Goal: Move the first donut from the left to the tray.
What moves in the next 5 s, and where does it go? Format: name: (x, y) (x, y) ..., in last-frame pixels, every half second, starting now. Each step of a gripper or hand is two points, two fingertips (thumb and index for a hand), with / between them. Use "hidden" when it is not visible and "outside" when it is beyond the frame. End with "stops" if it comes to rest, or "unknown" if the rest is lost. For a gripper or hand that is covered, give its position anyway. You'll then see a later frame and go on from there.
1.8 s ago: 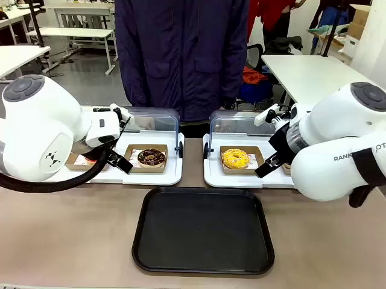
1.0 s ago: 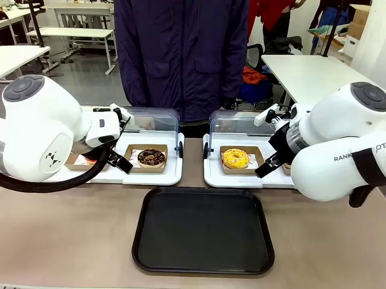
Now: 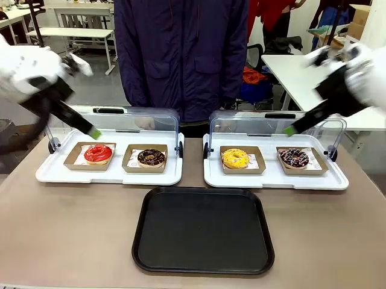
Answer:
robot's left gripper: (92, 134)/(78, 122) (37, 121)/(43, 106) (27, 119)/(37, 105) (28, 120)/(37, 106) (20, 114)/(31, 103) stops
robot's right gripper: (314, 120)/(296, 132) outside/(384, 121) outside outside outside outside stops

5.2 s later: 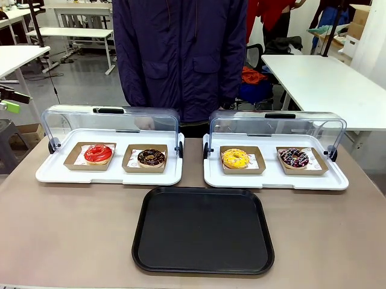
hand on the left: (153, 128)/(148, 131) (153, 128)/(148, 131) (153, 128)/(148, 131) (149, 128)/(143, 131) (103, 85)/(100, 99) (73, 89)/(71, 106) (75, 93)/(72, 110) (76, 94)/(72, 110) stops
hand on the right: (217, 129)/(222, 133) (217, 129)/(222, 133) (217, 129)/(222, 133) (217, 129)/(222, 133) (217, 129)/(222, 133) (217, 129)/(221, 133) (213, 128)/(218, 132) (207, 125)/(212, 131) (209, 126)/(214, 132) (215, 128)/(220, 133) (218, 129)/(223, 133)
robot's left gripper: (19, 111)/(30, 101) (19, 111)/(30, 101) (19, 111)/(30, 101) (19, 111)/(30, 101) (19, 111)/(30, 101) (19, 111)/(30, 101) (19, 111)/(30, 101) (23, 109)/(31, 98) (46, 126)/(52, 112) (61, 155)/(66, 138) (64, 156)/(70, 139)

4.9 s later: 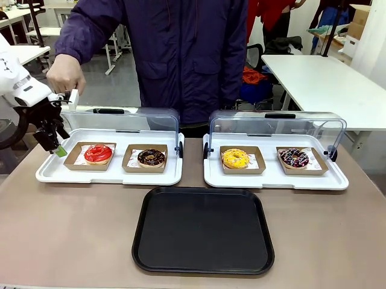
red donut in cardboard box: (90, 156) (90, 156) (90, 156) (90, 156) (90, 156) (90, 157) (92, 155) (93, 155) (92, 151) (96, 145) (114, 144)
robot's left gripper: (63, 155)/(68, 139) (72, 164)/(78, 145) (67, 172)/(74, 151) (66, 173)/(75, 153) (71, 170)/(75, 161) (70, 173)/(75, 165) (74, 170)/(74, 170) (74, 170)/(74, 169) (73, 166)/(73, 165) (75, 159)/(75, 159) (90, 160)/(90, 160)

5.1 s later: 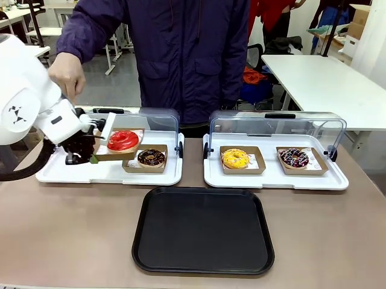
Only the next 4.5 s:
red donut in cardboard box: (118, 144) (148, 157) (165, 170) (182, 182) (196, 197) (206, 212) (209, 220) stops
hand on the left: (78, 93)/(72, 108) (144, 127)/(138, 131) (147, 128)/(141, 131) (151, 128)/(145, 131) stops
robot's left gripper: (96, 161)/(96, 161) (127, 176)/(128, 176) (138, 186)/(138, 185) (156, 191)/(156, 190) (178, 228)/(178, 227) (188, 241)/(188, 240) (186, 249)/(189, 231) (187, 245)/(189, 216) (172, 234)/(179, 197) (181, 240)/(186, 203)

